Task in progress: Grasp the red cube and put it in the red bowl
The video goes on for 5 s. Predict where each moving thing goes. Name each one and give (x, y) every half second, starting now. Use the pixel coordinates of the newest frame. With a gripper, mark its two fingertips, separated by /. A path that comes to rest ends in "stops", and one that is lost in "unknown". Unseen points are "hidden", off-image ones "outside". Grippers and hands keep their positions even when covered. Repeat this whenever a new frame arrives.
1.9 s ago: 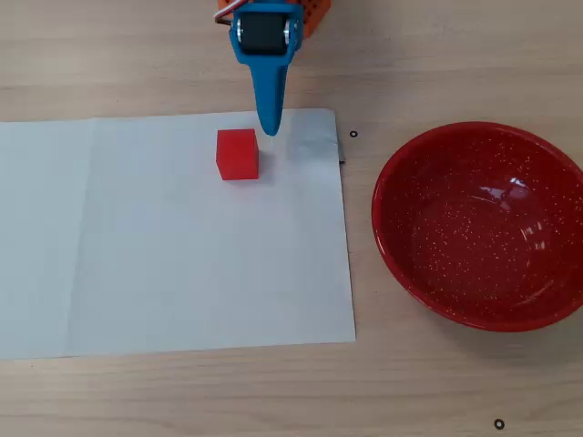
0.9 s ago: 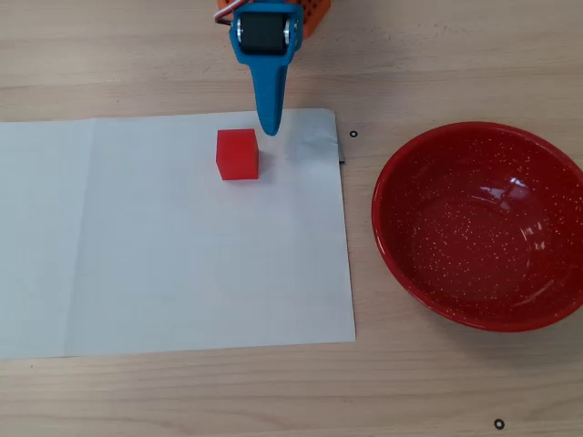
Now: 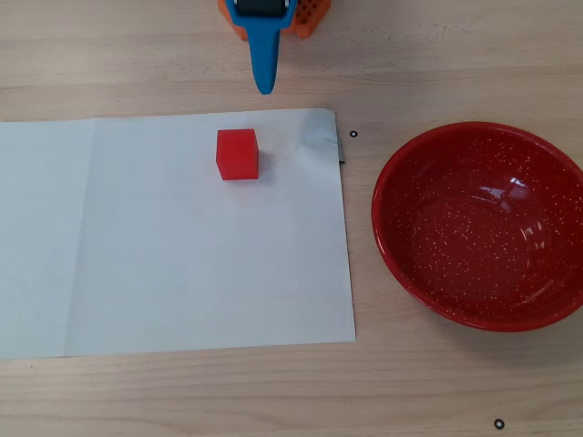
red cube: (238, 155) (238, 155) (238, 155) (238, 155) (238, 155) (238, 155) (238, 155) (238, 155) (237, 152) (236, 141) (227, 126)
blue gripper: (265, 93)/(266, 89) (235, 76)/(239, 72) (232, 110)/(235, 94) (229, 146)/(232, 107) (225, 182)/(228, 120) (227, 192)/(231, 122) (229, 202)/(233, 129) (233, 197)/(235, 129) (240, 185)/(239, 128) (239, 168)/(238, 127) (229, 152)/(231, 117)

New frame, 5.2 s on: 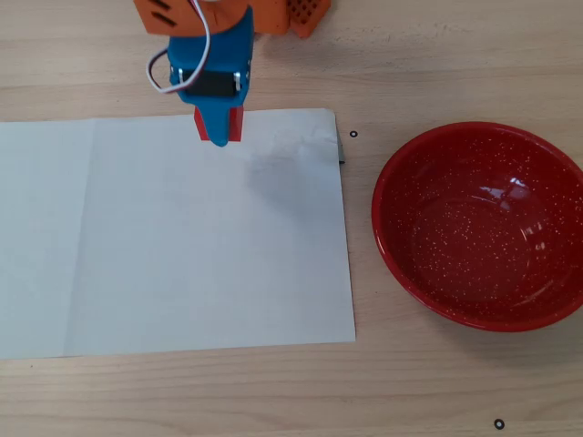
red cube: (219, 117) (301, 83) (428, 105) (479, 154) (486, 198) (492, 242) (494, 251) stops
blue gripper: (220, 146)/(224, 109) (311, 116)/(304, 79) (448, 138)/(422, 100) (484, 148)/(457, 116) (459, 130)/(442, 110) (434, 111)/(427, 103) (358, 106)/(356, 102) (269, 105)/(270, 101) (269, 118)/(270, 114) (270, 131)/(270, 127) (271, 135)/(271, 130)

